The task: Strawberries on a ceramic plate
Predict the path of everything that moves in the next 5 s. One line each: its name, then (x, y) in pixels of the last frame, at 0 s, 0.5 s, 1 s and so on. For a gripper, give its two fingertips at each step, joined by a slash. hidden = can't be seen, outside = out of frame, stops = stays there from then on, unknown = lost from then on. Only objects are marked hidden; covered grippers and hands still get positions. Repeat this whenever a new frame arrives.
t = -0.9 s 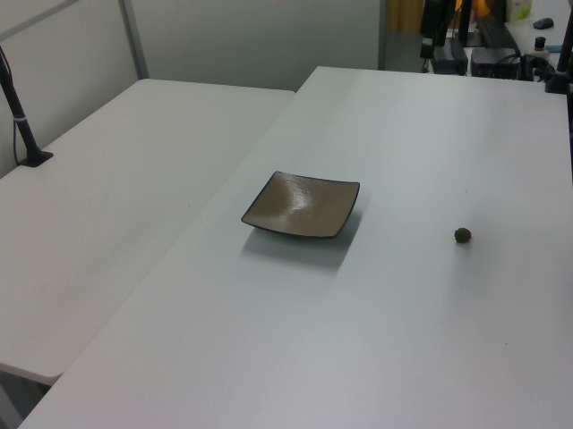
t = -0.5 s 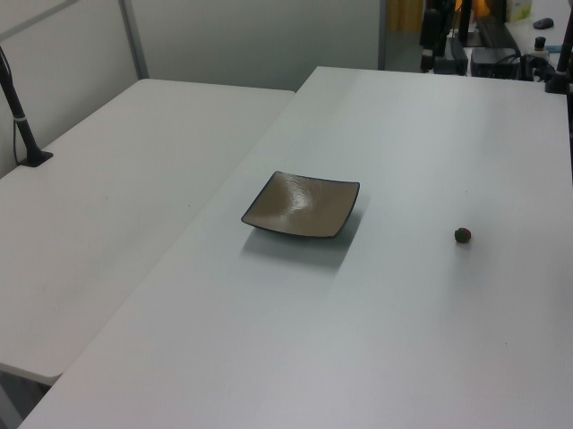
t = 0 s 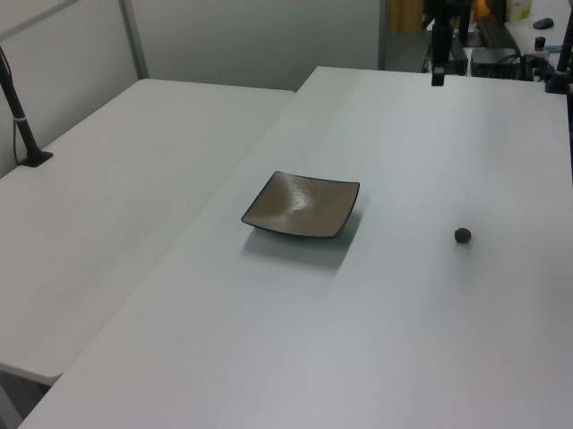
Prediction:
strawberry: (463, 235) (463, 235) (463, 235) (463, 235) (463, 235) (463, 235) (463, 235) (464, 236) (449, 210) (426, 158) (396, 129)
gripper: (438, 73)/(438, 87) (448, 113)/(461, 128) (472, 152)/(494, 165) (474, 183)/(497, 199) (463, 211)/(487, 230) (454, 221)/(480, 242) (456, 231)/(474, 245) (461, 236)/(469, 244) (444, 217)/(453, 225) (424, 148)/(431, 155) (395, 125)/(400, 130)

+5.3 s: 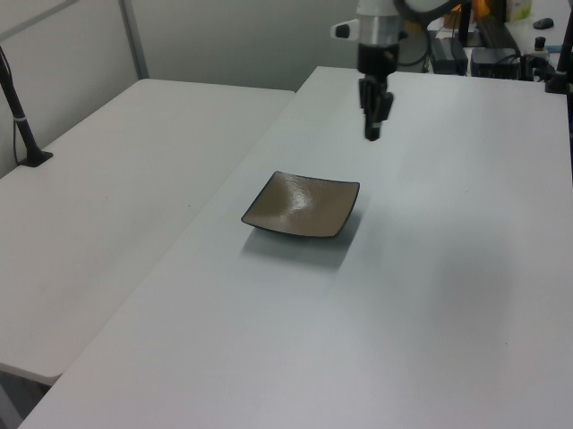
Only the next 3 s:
strawberry: (372, 133) (316, 161) (291, 200) (292, 211) (304, 210) stops
gripper: (368, 134)/(373, 139) (313, 161)/(314, 167) (288, 200)/(289, 208) (287, 203)/(288, 215) (294, 161)/(297, 182) (363, 95)/(362, 111) (428, 58)/(415, 69)

